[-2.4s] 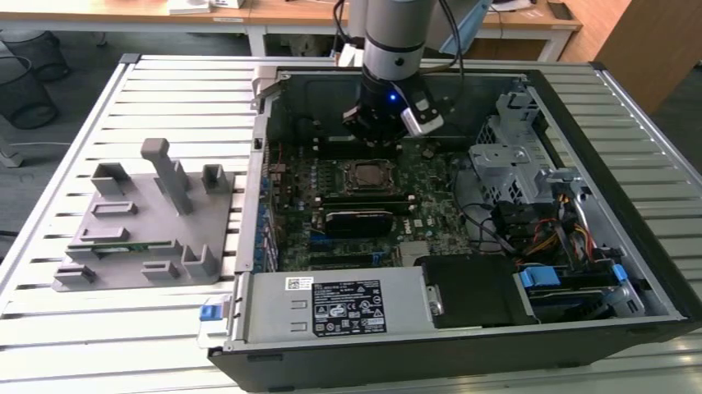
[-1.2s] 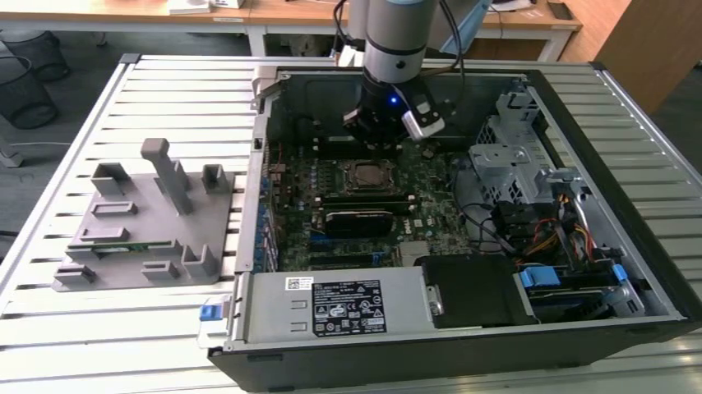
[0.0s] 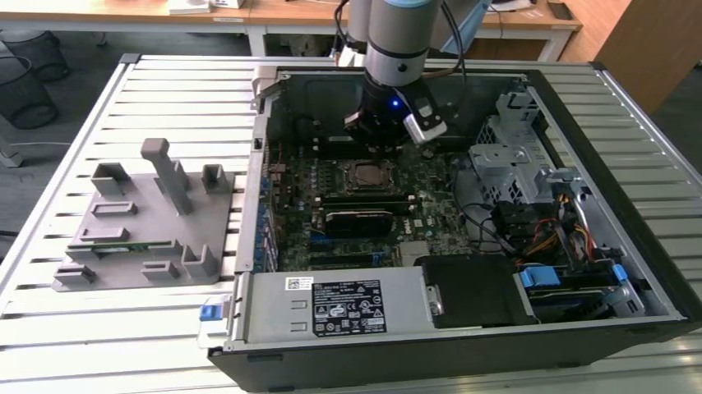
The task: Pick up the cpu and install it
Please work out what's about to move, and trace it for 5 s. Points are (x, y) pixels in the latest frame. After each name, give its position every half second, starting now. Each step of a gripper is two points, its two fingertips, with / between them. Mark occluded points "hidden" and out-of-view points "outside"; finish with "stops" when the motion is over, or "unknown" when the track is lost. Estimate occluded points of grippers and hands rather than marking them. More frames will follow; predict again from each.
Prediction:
gripper: (377, 163)/(377, 163) (377, 165)/(377, 165) (378, 166)/(378, 166) (379, 160)/(378, 160) (380, 156)/(379, 156) (380, 159)/(380, 159) (381, 162)/(380, 162) (381, 164)/(380, 164) (381, 170)/(381, 170) (382, 175)/(382, 175) (383, 176)/(382, 177)

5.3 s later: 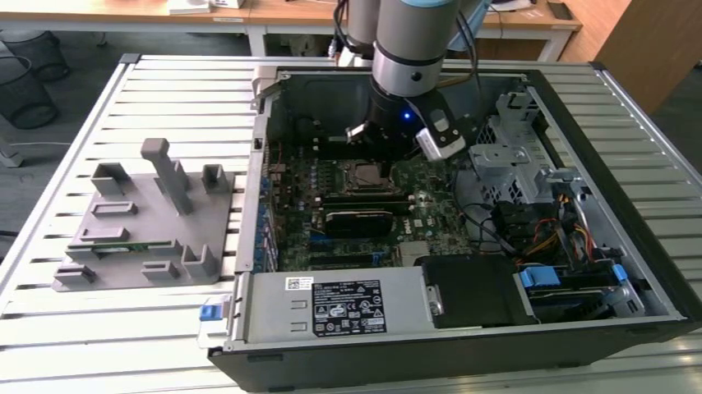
gripper: (383, 178)/(383, 178) (382, 180)/(381, 180) (372, 181)/(371, 181) (371, 184)/(370, 184) (369, 185)/(369, 185) (366, 185)/(365, 185) (365, 188)/(364, 188) (364, 191)/(364, 191) stops

